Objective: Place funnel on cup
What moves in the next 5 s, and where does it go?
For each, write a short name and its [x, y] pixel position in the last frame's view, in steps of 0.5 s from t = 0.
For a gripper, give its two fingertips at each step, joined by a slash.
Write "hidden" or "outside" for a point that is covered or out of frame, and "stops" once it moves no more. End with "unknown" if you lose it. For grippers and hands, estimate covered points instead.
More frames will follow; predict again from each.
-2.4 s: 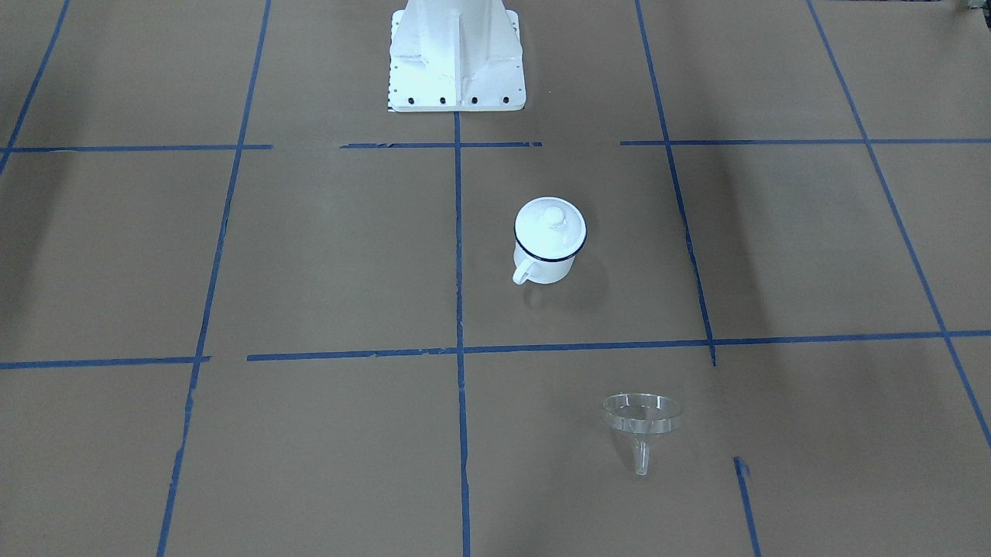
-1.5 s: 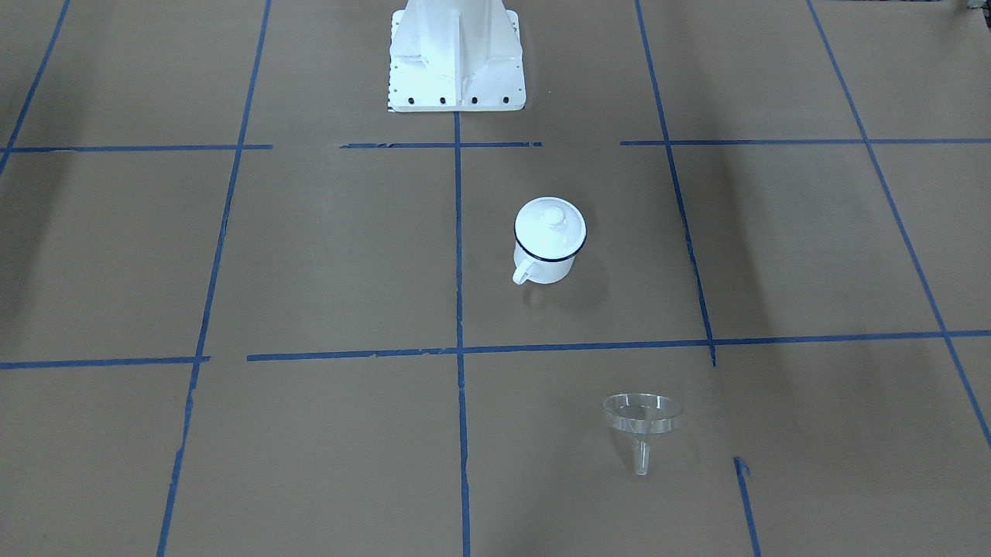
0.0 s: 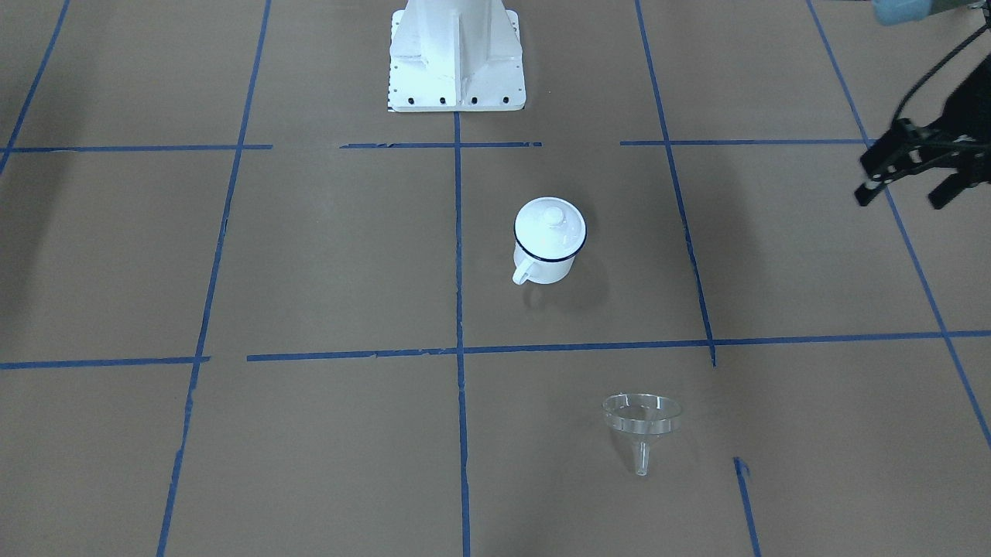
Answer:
white round lid: [550, 226] [550, 226] [550, 226] [550, 226] [550, 226] [550, 226] [550, 226] [550, 226] [553, 224] [575, 215] [597, 206]
robot's left gripper: [919, 208]/[850, 204] [766, 214]/[700, 209] [664, 212]/[601, 214] [612, 210]/[553, 215] [587, 209]/[536, 214] [577, 217]/[536, 220] [570, 216]/[535, 218] [570, 217]/[536, 220] [567, 218]/[538, 221] [561, 212]/[539, 214] [587, 189]/[565, 191]

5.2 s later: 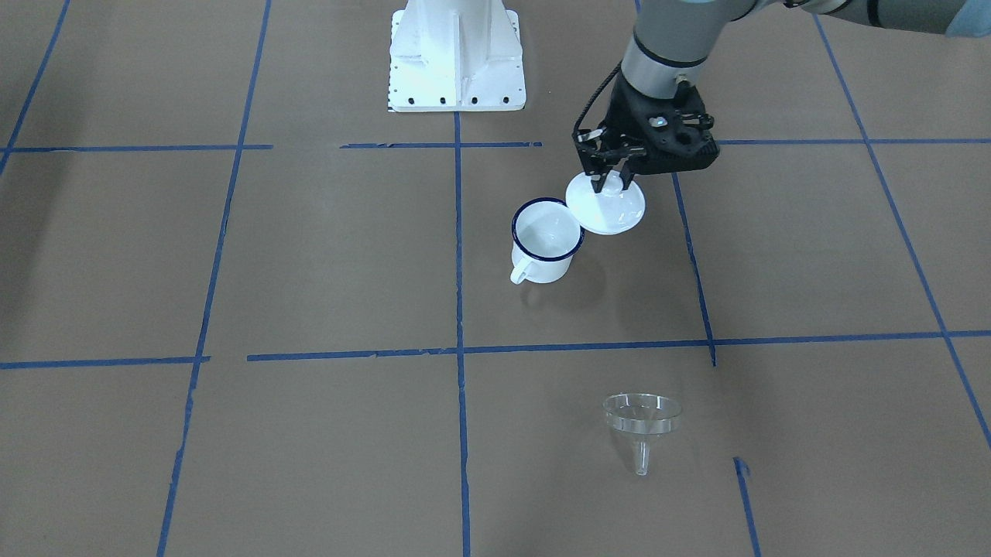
white round lid: [605, 203] [628, 218] [651, 233] [656, 247] [641, 259] stops
robot's left gripper: [620, 188]/[597, 190] [673, 193]/[652, 194] [676, 225]/[657, 227] [675, 242]/[657, 244] [678, 239]/[640, 243] [679, 236]/[629, 246] [680, 263]/[645, 293] [652, 336]/[641, 379] [633, 372]/[624, 414] [634, 393]/[625, 434] [636, 403]/[628, 442]

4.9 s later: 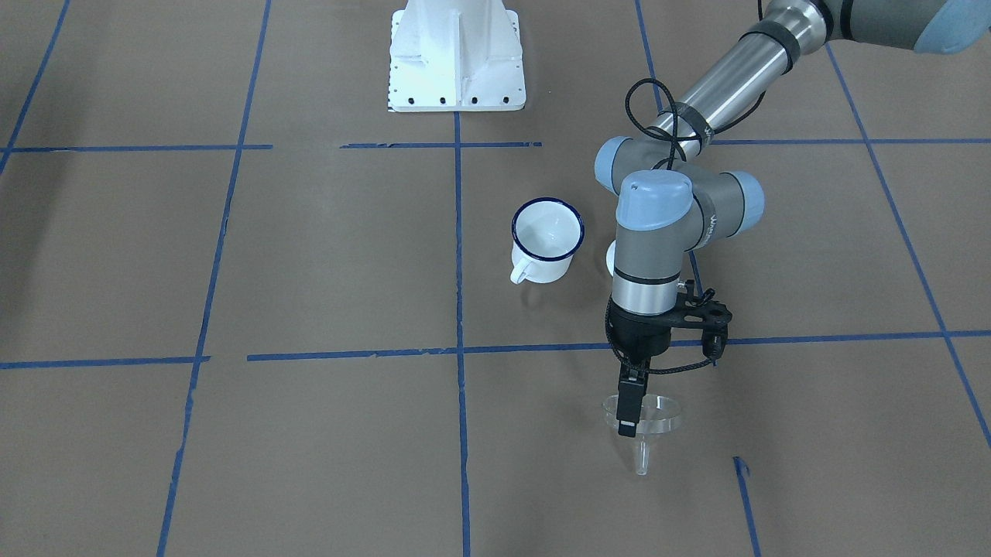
clear funnel: [643, 425] [643, 425] [641, 382] [639, 332] [635, 281] [625, 229] [597, 206] [561, 198] [554, 214] [550, 224] [550, 223]
robot's left gripper: [636, 401]/[628, 441] [634, 415]/[629, 442] [637, 435]/[637, 437] [633, 388]/[632, 390] [614, 287]/[612, 289] [601, 237]/[599, 238] [554, 204]/[551, 205] [520, 200]/[517, 200] [520, 207]/[517, 208] [534, 204]/[507, 212] [564, 181]/[505, 193]

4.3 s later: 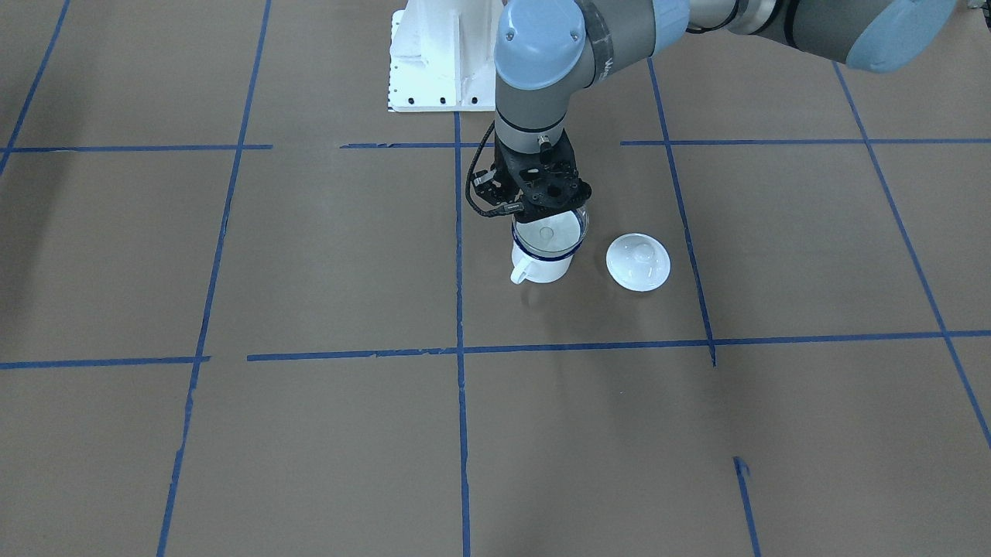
robot's left gripper: [527, 205]/[511, 210] [553, 194]/[499, 207] [604, 168]/[543, 177] [761, 210]/[693, 212] [989, 220]/[918, 212] outside outside outside outside outside outside

